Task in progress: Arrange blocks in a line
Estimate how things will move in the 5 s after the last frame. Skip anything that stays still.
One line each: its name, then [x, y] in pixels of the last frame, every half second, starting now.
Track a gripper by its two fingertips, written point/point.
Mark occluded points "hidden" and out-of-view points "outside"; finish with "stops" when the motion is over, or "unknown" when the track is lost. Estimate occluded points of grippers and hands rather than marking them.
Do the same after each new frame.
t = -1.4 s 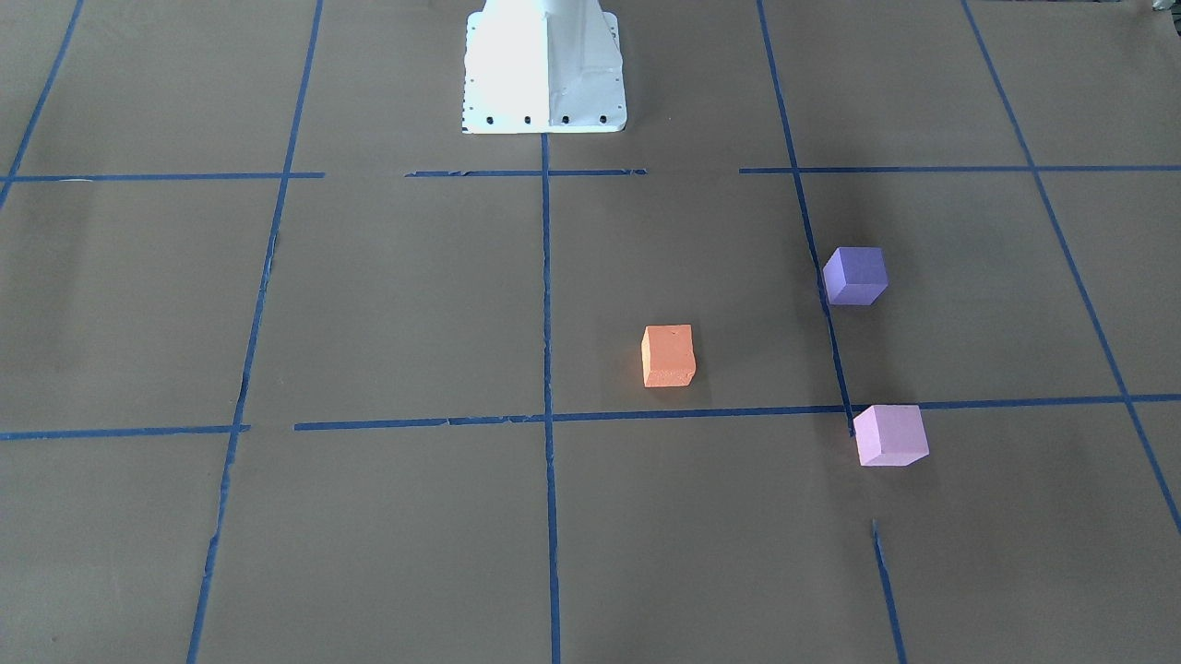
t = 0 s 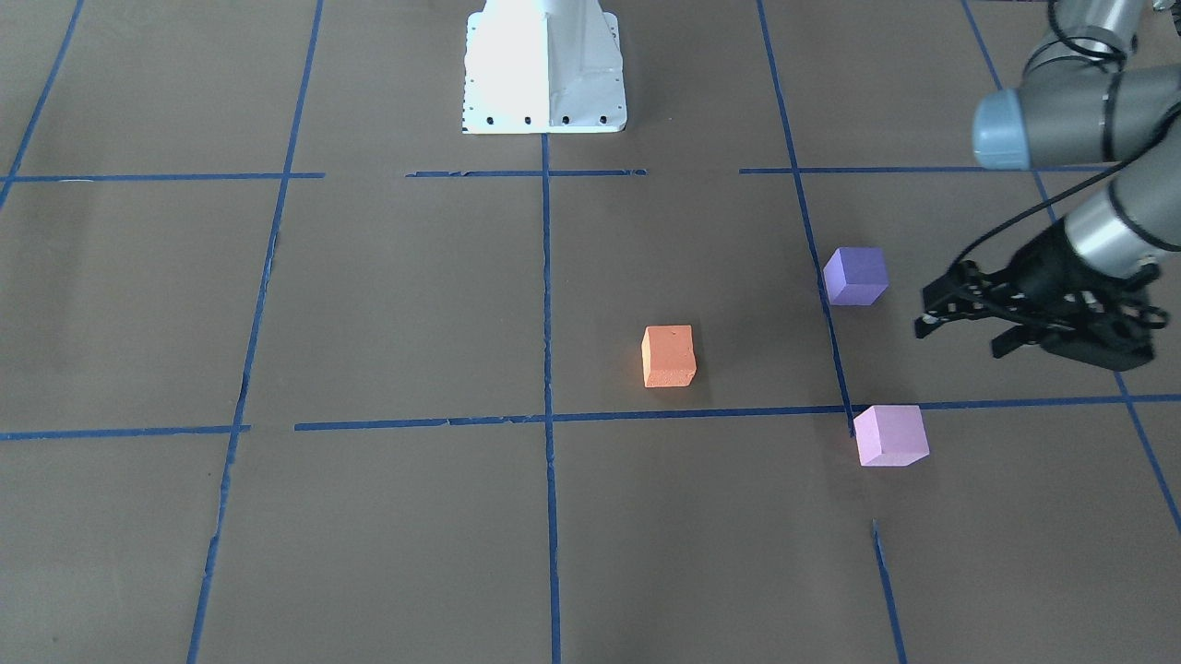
orange block: [668, 356] [668, 356] [668, 356] [666, 358] [755, 348] [833, 340] [860, 345] [876, 351] stops
robot's left gripper: [990, 350]/[919, 331] [758, 346]/[690, 343] [699, 352]/[634, 355] [688, 357]/[629, 360] [729, 344]/[689, 344] [858, 345]/[819, 343] [884, 352]/[840, 350] [966, 364]/[900, 362] outside/[1113, 331] outside outside

